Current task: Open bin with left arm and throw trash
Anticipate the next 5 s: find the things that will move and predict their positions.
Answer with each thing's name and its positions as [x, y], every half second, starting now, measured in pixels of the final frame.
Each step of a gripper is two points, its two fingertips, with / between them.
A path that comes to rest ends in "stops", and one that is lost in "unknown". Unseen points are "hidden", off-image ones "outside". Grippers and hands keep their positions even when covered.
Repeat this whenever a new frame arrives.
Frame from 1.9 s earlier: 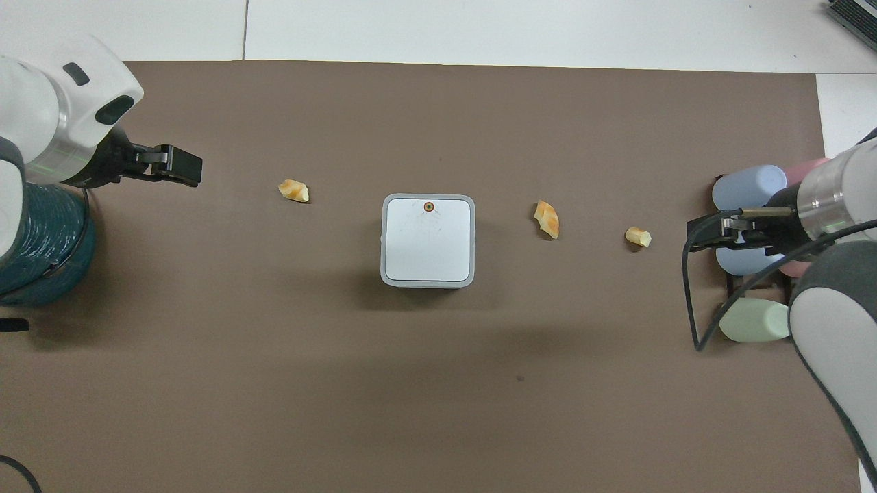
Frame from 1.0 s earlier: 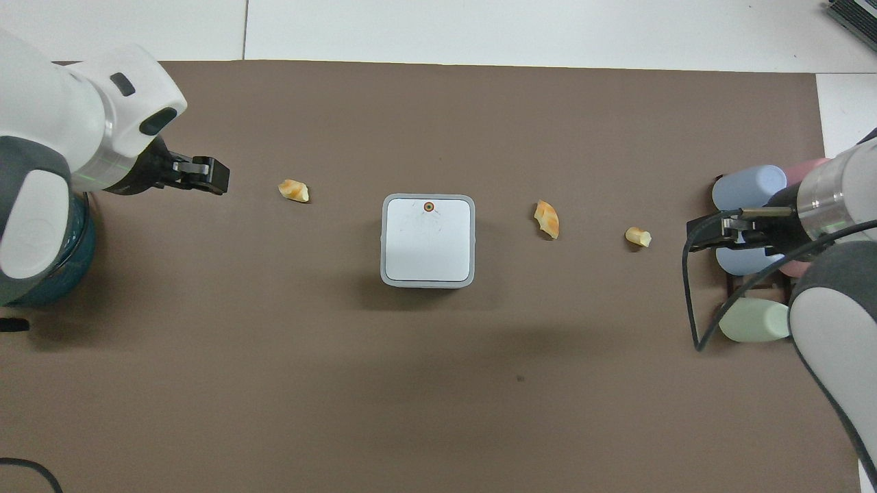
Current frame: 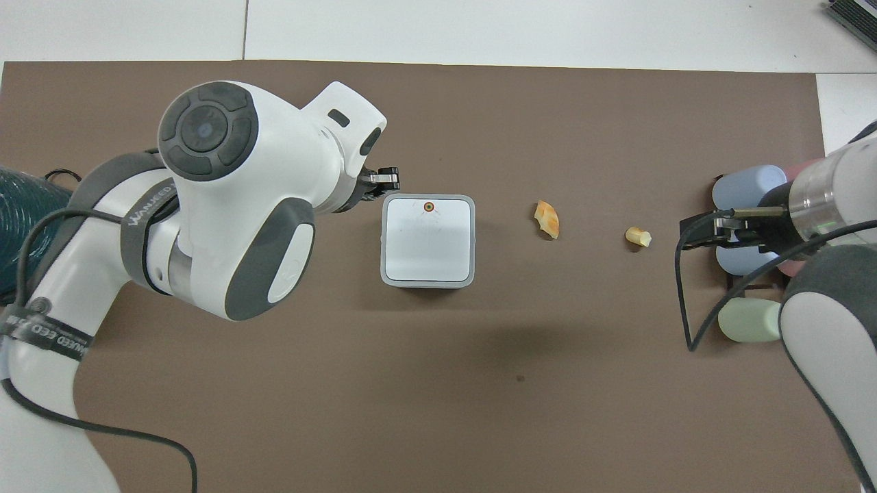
white bin lid: [428, 240] [428, 240] [428, 240] [428, 265] stops
medium bread scrap: hidden hidden [293, 190] hidden [293, 190] [293, 190] [293, 191] [295, 192] [293, 178] [310, 165] [321, 164]
small bread scrap: [637, 237] [637, 237] [637, 237] [637, 237] [637, 237] [628, 230] [570, 197] [483, 178] hidden hidden hidden
robot's left gripper: [371, 190]/[370, 190] [408, 192]/[407, 192] [421, 200]/[421, 200] [393, 194]/[393, 194] [301, 147]/[299, 148] [317, 152]/[275, 162] [309, 179]/[265, 187] [304, 191]/[287, 193] [297, 178]/[293, 178] [314, 164]/[310, 165] [326, 166]/[321, 166]
robot's right gripper: [759, 244]/[687, 241] [739, 230]/[672, 227] [711, 233]/[654, 232] [670, 223]/[622, 224] [648, 238]/[623, 239] [636, 234]/[635, 234] [569, 192]/[567, 191] [478, 178]/[477, 177] [421, 229]/[412, 223] [445, 236]/[402, 211] [447, 236]/[400, 208]

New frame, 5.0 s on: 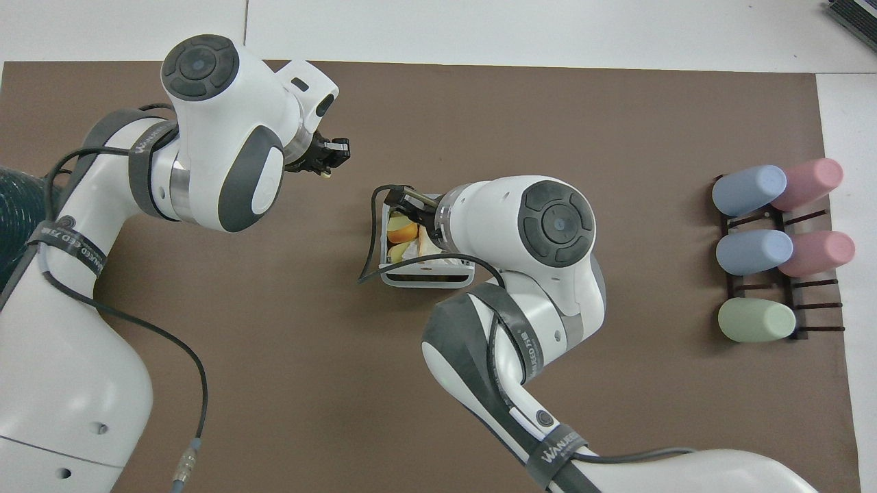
medium bread scrap: [322, 164] [376, 176] hidden [441, 222] hidden [423, 214] [423, 214] hidden [421, 212] stops
large bread scrap: hidden [547, 219] [547, 219] [547, 219] [549, 214] [517, 194] [462, 199] hidden [445, 215] stops
robot's left gripper: [326, 166]/[322, 166] [365, 173]/[361, 173] [434, 219]/[430, 220] [427, 240]/[421, 241] [440, 221]/[391, 230] [378, 194]/[316, 210] [203, 151]/[133, 159] [176, 156]/[99, 161] [192, 165]/[120, 169] [199, 154]/[130, 157] [194, 148]/[124, 152]
robot's right gripper: [448, 235]/[400, 207] [521, 194]/[473, 172] [568, 201]/[532, 199] [564, 214]/[539, 216] [550, 214]/[546, 214] [534, 189]/[531, 189] [449, 208]/[445, 207] [463, 219]/[420, 211] [495, 215]/[440, 204] [640, 191]/[580, 175] [773, 210]/[703, 193]

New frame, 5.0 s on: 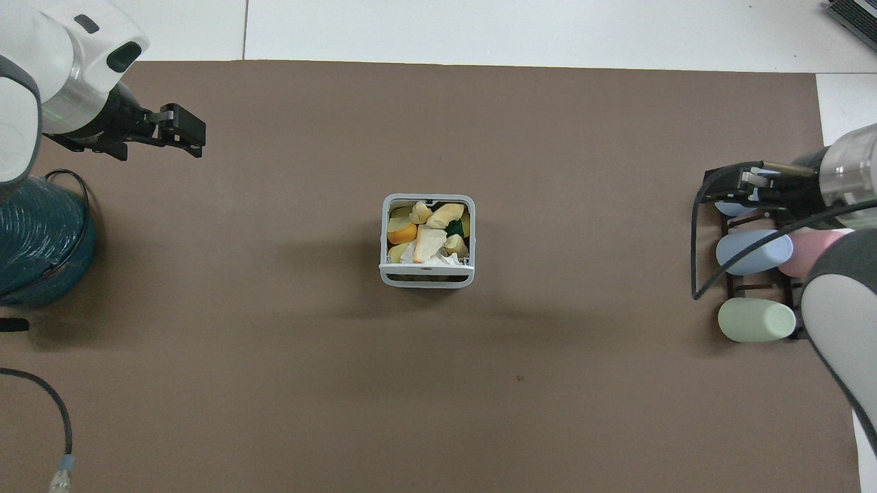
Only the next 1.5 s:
robot's right gripper: [779, 212]/[708, 196] [816, 222]/[741, 210] [815, 228]/[739, 216] [824, 230]/[748, 218]

